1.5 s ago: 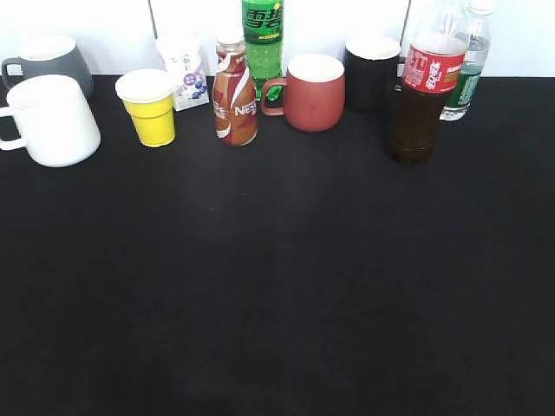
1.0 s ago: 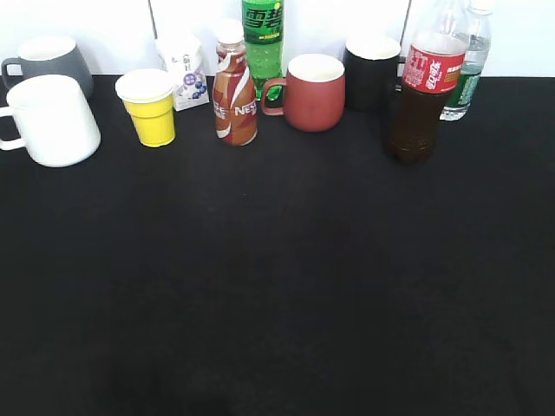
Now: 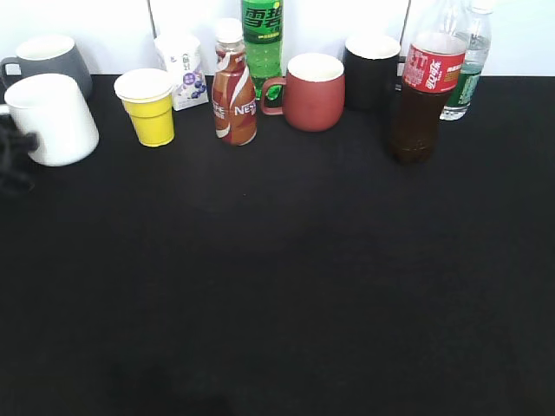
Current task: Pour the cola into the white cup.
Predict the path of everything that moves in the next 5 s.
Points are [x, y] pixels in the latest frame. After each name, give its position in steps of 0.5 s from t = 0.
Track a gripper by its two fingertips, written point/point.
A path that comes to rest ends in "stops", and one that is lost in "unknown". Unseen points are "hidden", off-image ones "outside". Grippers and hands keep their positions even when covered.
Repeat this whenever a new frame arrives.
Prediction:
white mug: [49, 120] [94, 152] [139, 182] [156, 184] [162, 185] [163, 184] [164, 184] [170, 192] [175, 201] [180, 208] [181, 210]
cola bottle with red label: [428, 80] [428, 80] [428, 80] [428, 80] [429, 78] [432, 65] [415, 45] [362, 62] [308, 80] [269, 93] [271, 93]
robot's left gripper: outside/[12, 120] outside [98, 154]/[102, 155] [119, 150]/[122, 151] [121, 146]/[124, 147] [122, 145]/[125, 146] [122, 142]/[125, 144] [141, 139]/[144, 140] [144, 163]/[147, 165] stops
robot's right gripper: outside outside outside [420, 135]/[468, 137] [396, 113]/[439, 115] [396, 101]/[424, 102] [339, 72]/[366, 59] [272, 87]/[292, 55] [289, 82]/[298, 48] [299, 71]/[304, 39] [300, 71]/[304, 38]

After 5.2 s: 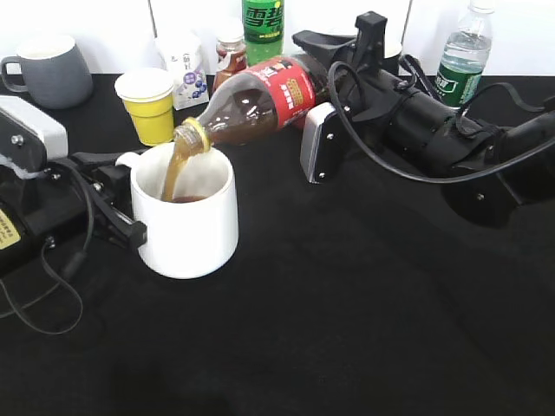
white mug: [181, 210] [181, 214] [180, 218] [179, 207] [160, 189] [110, 157] [75, 137] [52, 125] stops
cola bottle with red label: [271, 94] [270, 91] [269, 89] [278, 71] [308, 39] [334, 29] [339, 27] [375, 25] [436, 40] [430, 72] [428, 74]
robot's left gripper: [148, 162]/[151, 163] [148, 172]/[151, 174] [146, 172]/[149, 174] [144, 155]/[147, 156] [144, 155]/[147, 156] outside [4, 118]/[7, 117] outside/[4, 146] [29, 120]/[56, 123] [38, 126]/[65, 130] [34, 127]/[61, 131]
robot's right gripper: [300, 70]/[304, 38] [300, 68]/[303, 36] [301, 66]/[305, 34] [299, 62]/[307, 28] [294, 51]/[321, 35] [294, 51]/[320, 43] [308, 43]/[335, 38] [310, 49]/[337, 44] [421, 59]/[449, 59] [392, 104]/[438, 101] [444, 115]/[498, 111]

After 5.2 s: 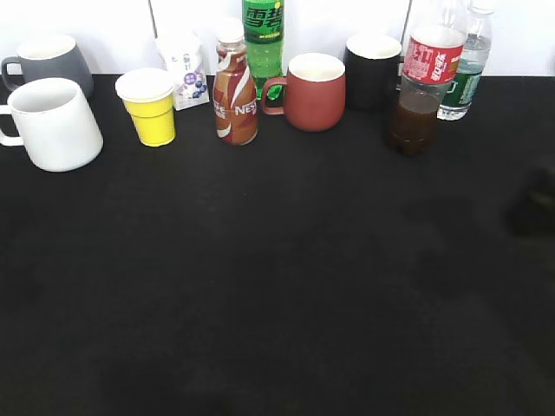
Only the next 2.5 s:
robot's right gripper: [515, 222]/outside outside outside outside stops

